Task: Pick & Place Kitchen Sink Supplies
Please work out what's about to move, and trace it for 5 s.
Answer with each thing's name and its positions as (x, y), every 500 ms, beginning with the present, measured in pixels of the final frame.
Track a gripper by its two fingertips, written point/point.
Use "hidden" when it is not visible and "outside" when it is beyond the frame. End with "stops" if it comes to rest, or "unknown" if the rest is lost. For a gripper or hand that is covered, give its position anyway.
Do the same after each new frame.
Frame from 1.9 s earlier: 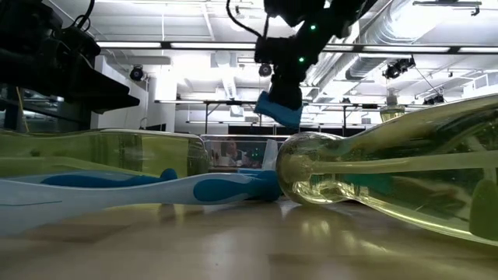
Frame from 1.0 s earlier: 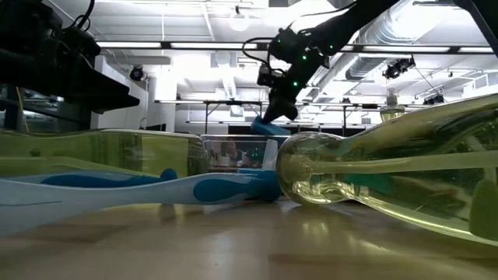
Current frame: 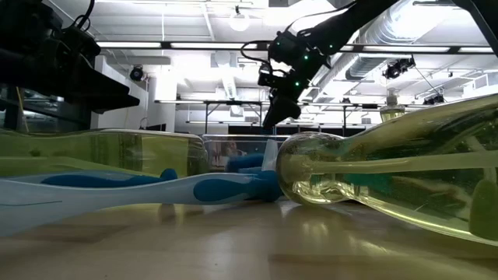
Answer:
yellow-green dish brush: hidden hidden hidden hidden hidden hidden hidden hidden (321, 107) (305, 59) (290, 43)
robot's left gripper: (138, 102)/(128, 92) (138, 102)/(128, 92) (138, 102)/(128, 92) (138, 102)/(128, 92) (138, 102)/(128, 92) (138, 102)/(128, 92) (138, 102)/(128, 92) (138, 102)/(128, 92) (138, 102)/(128, 92) (140, 95)/(131, 82) (144, 57)/(136, 40)
robot's right gripper: (263, 128)/(263, 125) (279, 115)/(279, 112) (320, 103)/(315, 104) (346, 140)/(340, 140) (341, 172)/(337, 167) (370, 192)/(364, 186) (371, 195)/(368, 193) (361, 186)/(360, 185) (342, 122)/(341, 122) (305, 63)/(305, 64) (286, 41)/(287, 43)

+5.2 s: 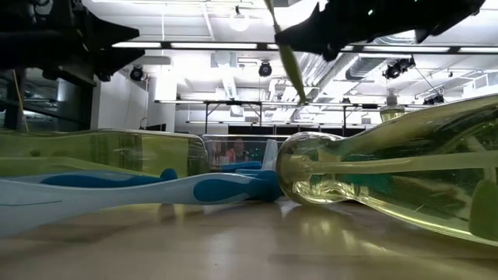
yellow-green dish brush: (282, 40) (250, 43) (230, 48) (230, 53) (227, 58) (220, 62) (187, 74) (154, 92) (138, 107) (131, 113) (128, 127)
robot's left gripper: (145, 52)/(140, 35) (157, 49)/(152, 32) (204, 33)/(203, 17) (231, 25)/(231, 9) (231, 23)/(231, 20) (229, 37)/(230, 34) (202, 52)/(204, 52) (167, 84)/(169, 84) (150, 110)/(152, 111) (150, 109)/(151, 110) (153, 129)/(154, 130)
robot's right gripper: (274, 39)/(275, 41) (249, 48)/(250, 50) (221, 42)/(222, 44) (224, 58)/(225, 60) (224, 59)/(225, 60) (232, 51)/(238, 59) (272, 68)/(276, 76) (277, 73)/(280, 80) (278, 75)/(281, 81) (278, 75)/(281, 81) (282, 80)/(284, 85)

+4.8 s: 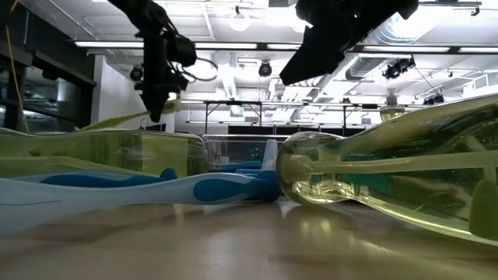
yellow-green dish brush: (128, 117) (128, 131) (127, 133) hidden hidden hidden hidden hidden hidden hidden hidden
robot's left gripper: (153, 119)/(155, 120) (157, 131)/(158, 132) (148, 134)/(149, 135) (146, 134)/(149, 135) (144, 126)/(148, 125) (140, 125)/(142, 123) (121, 125)/(121, 125) (100, 139)/(100, 137) (119, 144)/(122, 142) (117, 148)/(120, 146) (116, 148)/(120, 145)
robot's right gripper: (280, 77)/(283, 83) (285, 92)/(287, 96) (288, 101)/(290, 103) (289, 102)/(291, 104) (294, 108)/(296, 110) (304, 118)/(306, 121) (324, 131)/(323, 132) (322, 127)/(321, 128) (319, 124)/(318, 125) stops

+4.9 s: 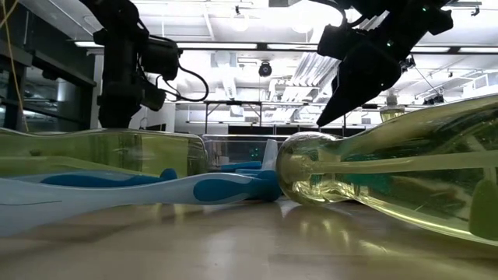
yellow dish soap bottle: hidden hidden hidden hidden hidden hidden hidden (152, 159) (169, 139) (183, 130) (197, 119)
robot's left gripper: (116, 148)/(120, 145) (104, 147)/(110, 145) (93, 142)/(93, 144) (86, 157)/(85, 163) (90, 159)/(89, 165) (88, 165)/(87, 172) (86, 168)/(86, 170) (88, 154)/(88, 155) (121, 111)/(120, 111) (132, 104)/(131, 103) (147, 97)/(147, 96)
robot's right gripper: (319, 124)/(318, 125) (319, 124)/(318, 125) (319, 124)/(318, 126) (320, 123)/(318, 126) (320, 123)/(318, 126) (320, 123)/(318, 126) (320, 123)/(318, 126) (319, 122)/(317, 125) (306, 109)/(304, 113) (268, 52)/(263, 55) (222, 59)/(220, 61)

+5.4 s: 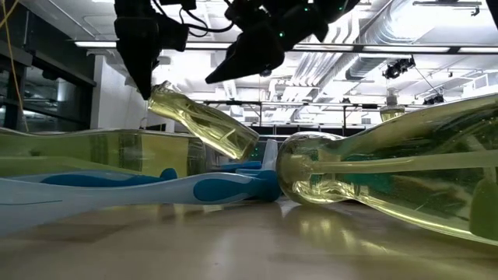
yellow dish soap bottle: (198, 119) (217, 110) (233, 105) (240, 104) (240, 104) (247, 113) (254, 107) (282, 71) (337, 68) (364, 81) (375, 94)
robot's left gripper: (149, 97)/(149, 96) (167, 94)/(167, 92) (183, 90)/(183, 87) (191, 87)/(191, 84) (191, 86)/(191, 84) (196, 84)/(199, 76) (180, 48)/(187, 44) (160, 82)/(167, 76) (174, 87)/(179, 78) (180, 87)/(183, 75) (181, 86)/(182, 72)
robot's right gripper: (209, 79)/(206, 80) (211, 83)/(209, 84) (211, 102)/(210, 100) (210, 99)/(209, 98) (209, 97)/(208, 97) (217, 111)/(218, 110) (226, 102)/(228, 100) (257, 64)/(258, 64) (306, 52)/(309, 52) (335, 59)/(342, 59) (354, 68)/(365, 70)

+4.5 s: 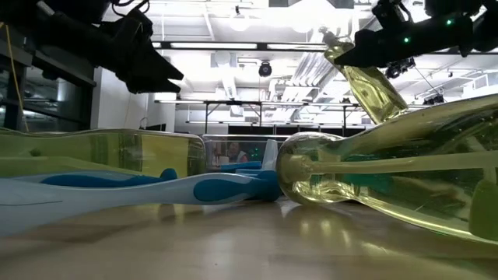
yellow dish soap bottle: (364, 81) (375, 94) (371, 108) (362, 128) (358, 141) (356, 146) stops
robot's right gripper: (335, 59)/(342, 59) (354, 68)/(365, 70) (351, 82)/(362, 82) (341, 98)/(353, 99) (346, 113)/(358, 113) (344, 119)/(355, 119) (346, 119)/(363, 119) (343, 119)/(361, 118) (344, 120)/(363, 116) (347, 120)/(367, 119) (341, 125)/(361, 122)

